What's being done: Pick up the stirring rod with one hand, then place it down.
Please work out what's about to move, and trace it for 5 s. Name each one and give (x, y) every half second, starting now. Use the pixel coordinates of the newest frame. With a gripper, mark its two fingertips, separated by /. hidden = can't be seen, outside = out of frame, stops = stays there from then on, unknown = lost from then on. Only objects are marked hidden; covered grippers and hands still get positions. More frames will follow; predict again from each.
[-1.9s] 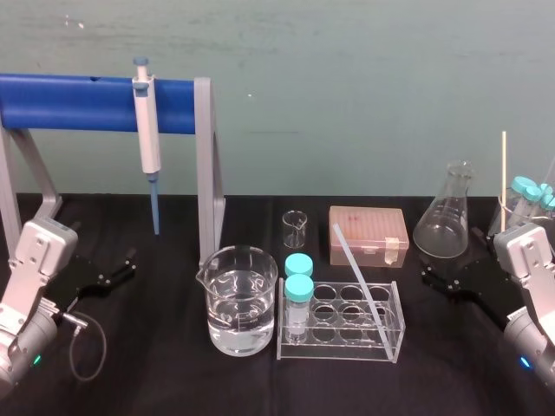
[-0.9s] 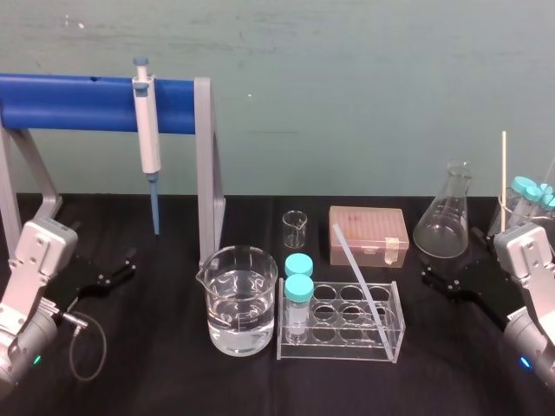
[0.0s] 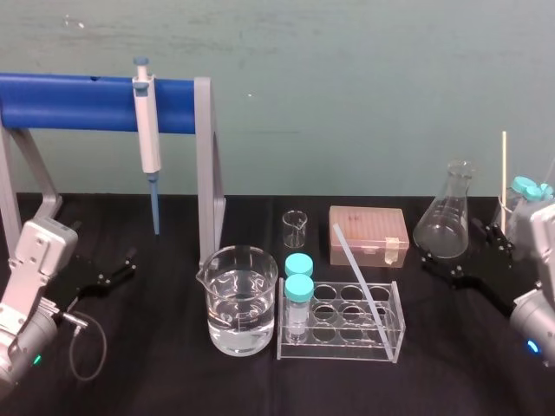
translucent white stirring rod: (363, 291) (363, 291) (363, 291) (363, 291) (363, 291) (363, 289) (363, 280) (375, 248) (398, 180) (409, 153) (412, 146)
robot's right gripper: (420, 247)/(467, 226) (371, 247)/(410, 227) (328, 273)/(361, 245) (318, 278)/(351, 249) (321, 275)/(348, 251) (331, 267)/(342, 257) (337, 258)/(340, 255) (356, 218)/(359, 215) (389, 149)/(393, 146) (405, 109)/(409, 106) (405, 115)/(409, 112)

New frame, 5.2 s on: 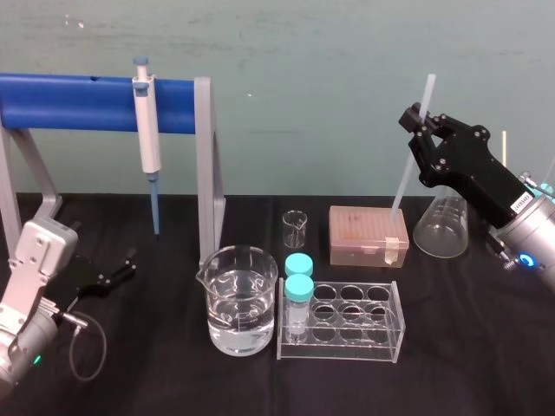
translucent white stirring rod: (412, 147) (409, 151) (409, 153) (409, 153) (406, 165) (400, 191) (395, 217) (391, 241) (388, 259) (382, 273) (379, 282)
robot's right gripper: (404, 116)/(408, 113) (401, 119)/(405, 116) (402, 121)/(405, 118) (401, 121)/(404, 119) (398, 124)/(402, 121) (396, 124)/(400, 122) (378, 176)/(381, 173) (381, 214)/(384, 211) (375, 233)/(377, 229) (368, 247)/(371, 244) (363, 259)/(365, 256)

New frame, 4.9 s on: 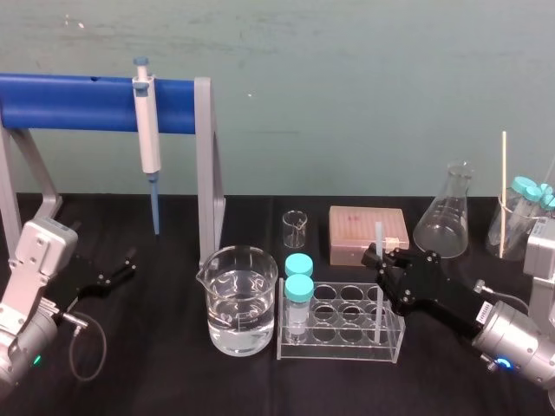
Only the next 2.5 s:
translucent white stirring rod: (379, 282) (378, 285) (368, 291) (362, 294) stops
robot's right gripper: (363, 257)/(366, 254) (362, 261)/(365, 258) (356, 264)/(366, 250) (349, 271)/(372, 241) (417, 188)/(462, 174) (428, 237)/(475, 230)

